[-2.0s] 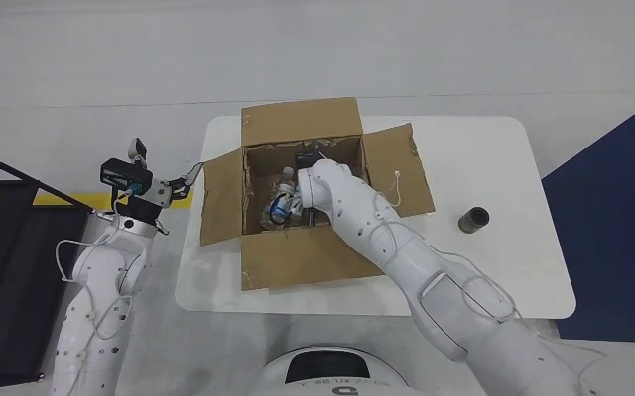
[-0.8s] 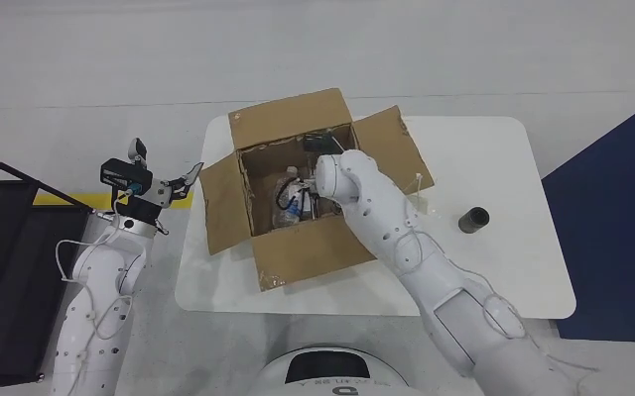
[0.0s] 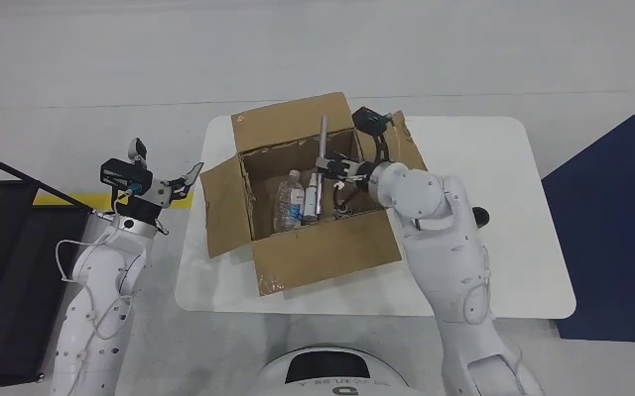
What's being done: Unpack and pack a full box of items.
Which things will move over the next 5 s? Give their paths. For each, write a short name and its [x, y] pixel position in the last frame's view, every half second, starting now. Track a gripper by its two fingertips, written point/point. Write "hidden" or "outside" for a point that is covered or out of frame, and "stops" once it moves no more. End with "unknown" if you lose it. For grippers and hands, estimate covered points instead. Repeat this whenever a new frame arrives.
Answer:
metal rod: [321, 165] [370, 150] [446, 192] [446, 217] [438, 226] [439, 236] [440, 234] [439, 236] stops
robot's right gripper: [322, 161]/[323, 161] [370, 146]/[370, 147] [462, 197]/[462, 198] [441, 211]/[441, 212] [436, 223]/[436, 224] [441, 232]/[441, 233] [443, 231]/[443, 232] [446, 232]/[446, 233] [441, 236]/[443, 240] [447, 201]/[461, 220] [353, 163]/[392, 170]

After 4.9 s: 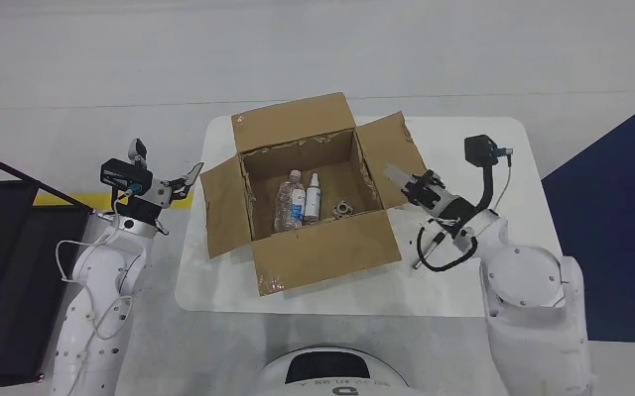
round metal flange: [342, 210] [342, 210] [342, 210] [342, 210] [341, 210] [337, 202] [337, 173] [351, 153] [404, 203] [448, 245] [454, 252]
robot's right gripper: [384, 167]/[418, 177] [294, 187]/[331, 182] [323, 199]/[350, 192] [330, 211]/[354, 205] [333, 210]/[352, 203] [339, 206]/[346, 204] [328, 183]/[334, 181] [361, 143]/[369, 142] [454, 189]/[460, 192] [450, 246]/[455, 251] [458, 251]/[463, 255]

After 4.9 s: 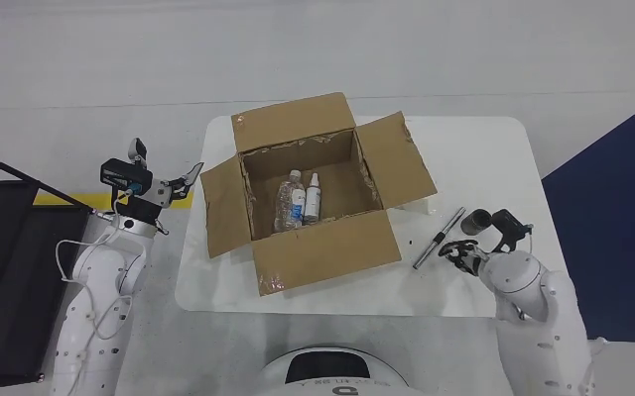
small white spray bottle: [313, 198] [313, 198] [313, 198] [313, 198] [313, 198] [313, 198] [313, 198] [313, 198] [312, 194] [310, 185] [343, 164]
robot's right gripper: [456, 249]/[461, 254] [454, 251]/[459, 256] [452, 228]/[473, 248] [346, 181]/[394, 179] [293, 173]/[350, 167] [279, 191]/[332, 181] [301, 191]/[344, 185] [306, 194]/[340, 190] [318, 196]/[336, 194] [311, 176]/[323, 178] [345, 153]/[358, 157]

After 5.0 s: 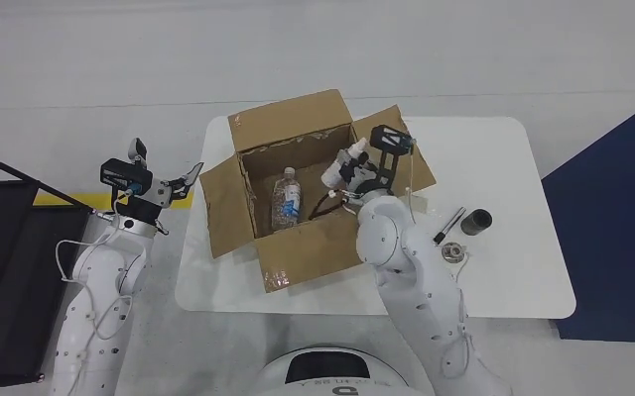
small white spray bottle: [343, 164] [468, 174] [468, 179] [467, 184] [466, 189] [463, 192] stops
robot's right gripper: [345, 153]/[358, 157] [476, 166]/[485, 177] [484, 180]/[491, 191] [496, 180]/[509, 192] [471, 180]/[483, 189] [467, 182]/[479, 190] [461, 185]/[472, 193] [457, 175]/[496, 205] [474, 161]/[518, 208] [393, 164]/[443, 192] [320, 183]/[374, 189]

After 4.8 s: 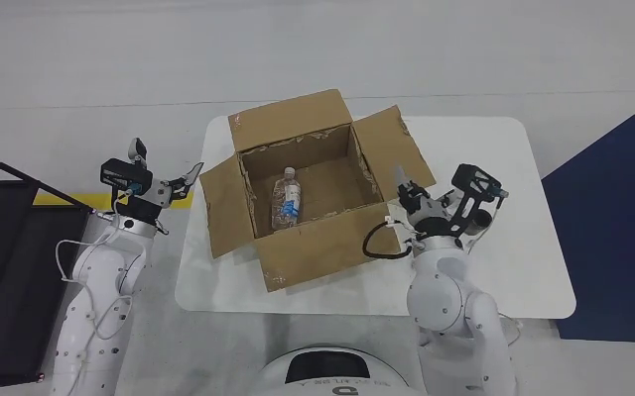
clear plastic water bottle: [286, 200] [285, 200] [284, 200] [280, 196] [270, 175] [318, 155] [421, 177] [453, 193] [498, 234] [509, 257] [498, 257]
robot's right gripper: [391, 164]/[441, 192] [270, 189]/[324, 189] [263, 197]/[307, 195] [276, 194]/[291, 194] [267, 164]/[273, 166] [322, 145]/[328, 146] [440, 177]/[444, 179] [432, 182]/[436, 184] [531, 245]/[532, 250] [495, 247]/[498, 252] [493, 243]/[503, 259]

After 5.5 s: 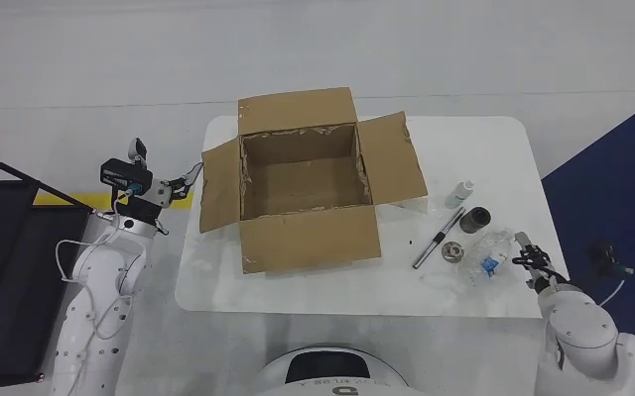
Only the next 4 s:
clear plastic water bottle: [487, 256] [486, 256] [485, 256] [480, 255] [490, 249] [504, 241] [512, 230] [469, 201] [401, 172]
robot's right gripper: [519, 230]/[541, 276] [518, 231]/[540, 277] [509, 234]/[535, 278] [494, 244]/[509, 262] [488, 255]/[493, 260] [506, 250]/[508, 255] [525, 231]/[524, 236] [479, 187]/[478, 191] [371, 165]/[375, 170]

